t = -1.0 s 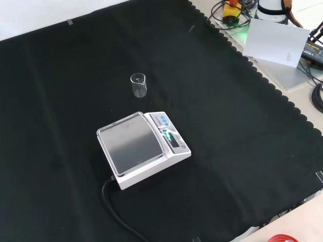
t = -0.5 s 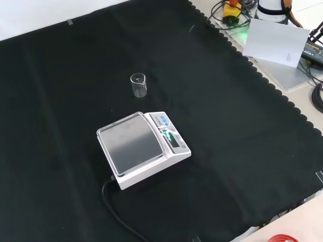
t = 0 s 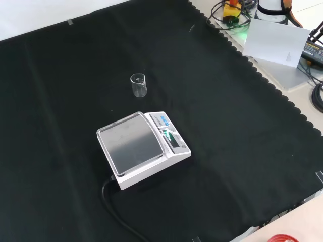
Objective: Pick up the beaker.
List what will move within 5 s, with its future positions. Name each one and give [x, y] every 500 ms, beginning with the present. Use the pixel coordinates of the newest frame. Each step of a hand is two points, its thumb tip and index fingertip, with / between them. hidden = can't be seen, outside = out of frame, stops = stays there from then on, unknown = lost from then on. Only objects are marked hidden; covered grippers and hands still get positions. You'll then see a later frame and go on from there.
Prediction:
white robot hand: outside outside outside outside [186, 29]/[150, 17] [180, 38]/[144, 28] [174, 49]/[138, 42] [169, 58]/[134, 51] [165, 65]/[130, 59] [162, 70]/[128, 66] [160, 77]/[128, 75]

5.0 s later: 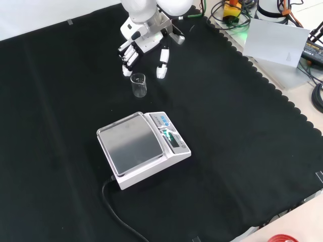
white robot hand: [160, 77]/[128, 75] [164, 79]/[126, 78] [163, 85]/[126, 85] [161, 86]/[125, 87] [158, 85]/[126, 86] [154, 90]/[128, 91] [152, 92]/[132, 93] [149, 88]/[131, 89] [153, 88]/[127, 90] [155, 88]/[130, 91] [150, 87]/[132, 88]

